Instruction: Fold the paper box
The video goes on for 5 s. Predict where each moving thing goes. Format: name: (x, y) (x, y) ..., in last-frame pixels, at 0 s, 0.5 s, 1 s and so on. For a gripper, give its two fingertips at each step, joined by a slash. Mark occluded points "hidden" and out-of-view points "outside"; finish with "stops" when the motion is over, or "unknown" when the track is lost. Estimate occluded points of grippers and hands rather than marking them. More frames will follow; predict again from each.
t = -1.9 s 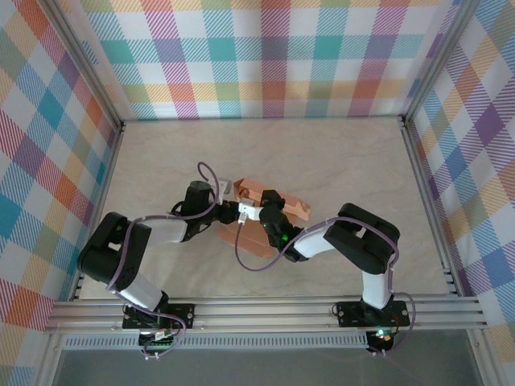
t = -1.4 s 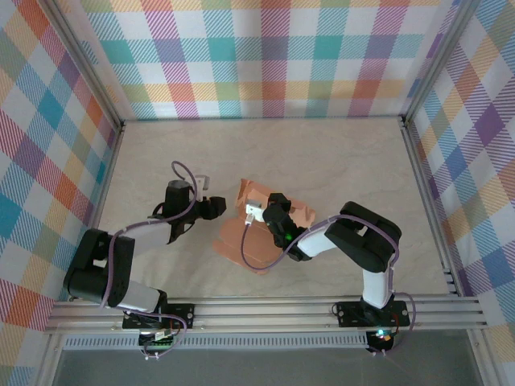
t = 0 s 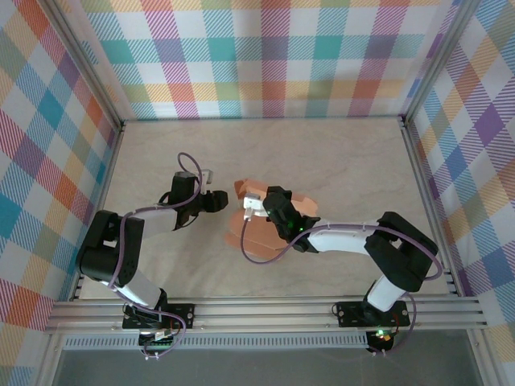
robot's left gripper: (214, 196)/(225, 196) (214, 196)/(226, 196) (215, 196)/(227, 196) (220, 190)/(231, 190) (225, 190)/(234, 191) (230, 188)/(238, 188) (235, 189)/(242, 190) (246, 193)/(251, 195) (252, 198)/(256, 201) stops

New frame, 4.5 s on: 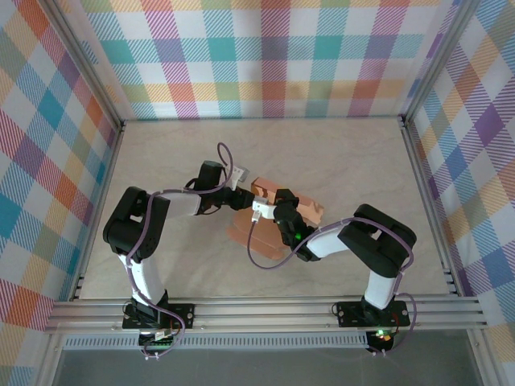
robot's right gripper: (281, 189)/(281, 189) (280, 190)/(280, 189) (281, 189)/(281, 189) (280, 192)/(282, 188) (278, 199)/(288, 183) (288, 161)/(311, 154) (272, 175)/(287, 182) (262, 184)/(272, 192) stops

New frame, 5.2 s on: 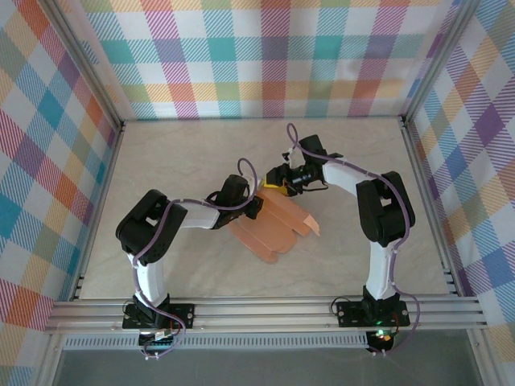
peach paper box: (272, 224) (270, 224) (270, 224) (270, 224) (272, 222) (275, 219) (274, 211) (276, 185) (276, 170) stops
robot's left gripper: (261, 201)/(261, 201) (259, 200)/(262, 201) (254, 202)/(261, 205) (256, 196)/(260, 198) (259, 198)/(259, 198) (259, 197)/(259, 198) (253, 193)/(254, 193) (254, 178)/(254, 178) (260, 173)/(260, 173) stops
robot's right gripper: (264, 186)/(272, 191) (263, 186)/(272, 192) (264, 187)/(272, 193) (263, 187)/(271, 193) (264, 187)/(271, 193) (265, 184)/(274, 191) (295, 157)/(308, 164) (330, 158)/(343, 172) (313, 158)/(319, 167) (297, 157)/(302, 164) (292, 161)/(295, 165)

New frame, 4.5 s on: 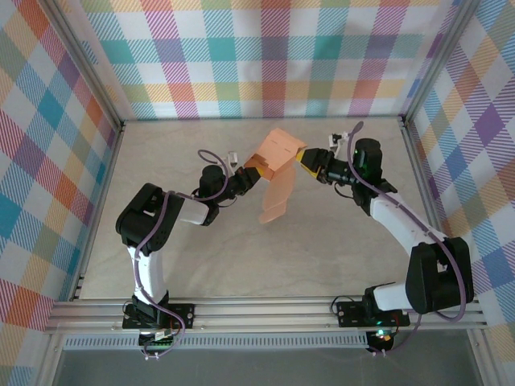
peach paper box: (276, 170) (277, 172) (277, 174) (278, 176) (278, 178) (278, 179) (274, 179) (269, 180) (264, 181) stops
robot's left gripper: (262, 171)/(262, 171) (262, 171)/(262, 170) (260, 172)/(260, 172) (259, 174)/(259, 174) (259, 175)/(259, 175) (258, 175)/(259, 175) (255, 175)/(256, 175) (244, 177)/(245, 177) (237, 174)/(237, 173) stops
robot's right gripper: (296, 157)/(301, 164) (292, 161)/(295, 165) (294, 164)/(297, 168) (293, 169)/(295, 172) (294, 171)/(295, 174) (295, 173)/(295, 173) (300, 164)/(309, 175) (278, 143)/(295, 149) (251, 146)/(265, 147) (254, 152)/(263, 154) (257, 157)/(261, 158)

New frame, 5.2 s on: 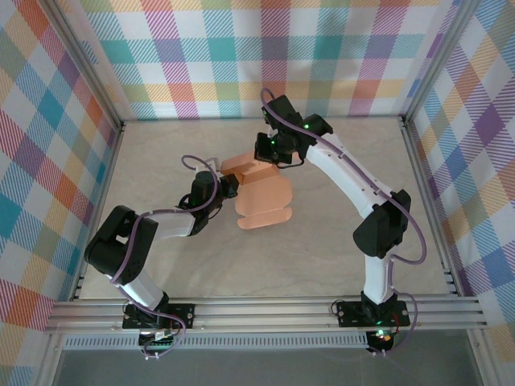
peach paper box: (261, 184) (261, 184) (261, 185) (263, 190) (268, 192) stops
robot's left gripper: (235, 177)/(235, 177) (235, 177)/(235, 177) (235, 179)/(235, 179) (237, 185)/(237, 185) (244, 184)/(245, 184) (247, 183)/(247, 183) (249, 185)/(249, 185) (248, 187)/(248, 187) stops
robot's right gripper: (258, 157)/(260, 157) (258, 158)/(259, 158) (247, 155)/(266, 158) (297, 141)/(315, 147) (300, 147)/(307, 152) (284, 161)/(289, 163) (280, 170)/(285, 169) (274, 174)/(281, 170) (272, 177)/(279, 171) (273, 177)/(280, 171) (276, 176)/(281, 170)

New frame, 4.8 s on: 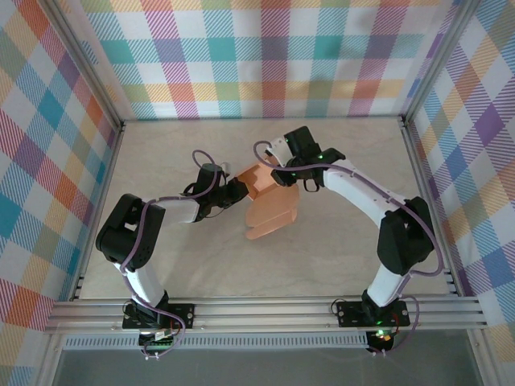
peach paper box: (270, 194) (271, 194) (270, 193) (269, 192) (269, 190) (270, 189) (271, 191) (272, 191) (274, 189) (270, 177) (264, 173)
robot's right gripper: (275, 175)/(281, 169) (278, 174)/(281, 170) (279, 169)/(280, 168) (280, 168)/(281, 167) (278, 164)/(280, 160) (280, 163)/(282, 160) (281, 162)/(282, 161) (276, 167)/(284, 158) (263, 176)/(283, 157) (297, 160)/(323, 158) (276, 190)/(297, 188)

